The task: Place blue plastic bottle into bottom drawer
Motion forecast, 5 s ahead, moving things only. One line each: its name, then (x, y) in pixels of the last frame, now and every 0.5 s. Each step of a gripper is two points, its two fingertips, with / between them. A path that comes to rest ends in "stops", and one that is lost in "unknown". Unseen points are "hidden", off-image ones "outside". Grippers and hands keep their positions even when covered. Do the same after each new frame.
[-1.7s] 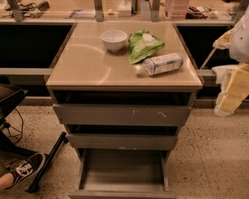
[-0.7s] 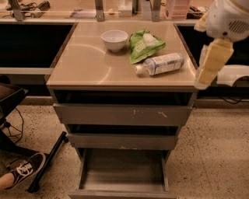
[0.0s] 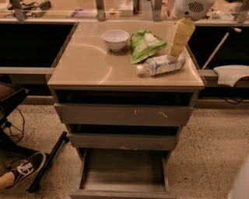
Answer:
clear plastic bottle with blue label: (161, 65) (161, 65) (161, 65) (161, 65) (161, 65) (161, 65) (159, 65) (157, 64) (158, 63) (179, 63) (195, 70)
robot gripper with yellow fingers: (172, 59)/(170, 14) (169, 57)/(168, 15) (164, 61)/(164, 24) (159, 68)/(159, 36) (153, 74)/(154, 49) (157, 76)/(156, 52) (157, 76)/(158, 58) (155, 74)/(157, 60) (156, 72)/(159, 59) (176, 75)/(180, 55) (192, 83)/(197, 60)

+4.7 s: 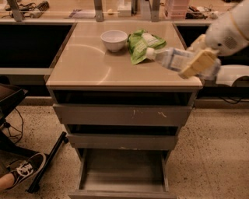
clear plastic bottle with blue label: (186, 63) (200, 73) (214, 84) (221, 101) (201, 135) (189, 160) (174, 168) (159, 168) (146, 162) (146, 169) (147, 171)
robot gripper with yellow fingers: (182, 75)/(187, 54) (197, 87)/(202, 64) (211, 98)/(217, 74) (217, 115)/(223, 90) (196, 147)/(201, 125) (185, 171)/(189, 150) (172, 179)/(176, 160) (156, 177)/(162, 161) (141, 169)/(149, 156) (141, 176)/(148, 163) (142, 178)/(150, 166)

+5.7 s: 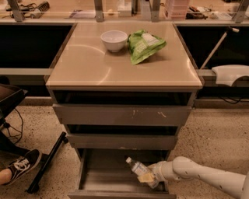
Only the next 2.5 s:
clear plastic bottle with blue label: (143, 173) (140, 174) (131, 174) (131, 173) (130, 172) (129, 171)
robot gripper with yellow fingers: (139, 179)/(147, 168) (135, 180)/(144, 169) (128, 180)/(135, 169) (127, 179)/(135, 168) (126, 177)/(134, 167) (126, 176)/(133, 166)

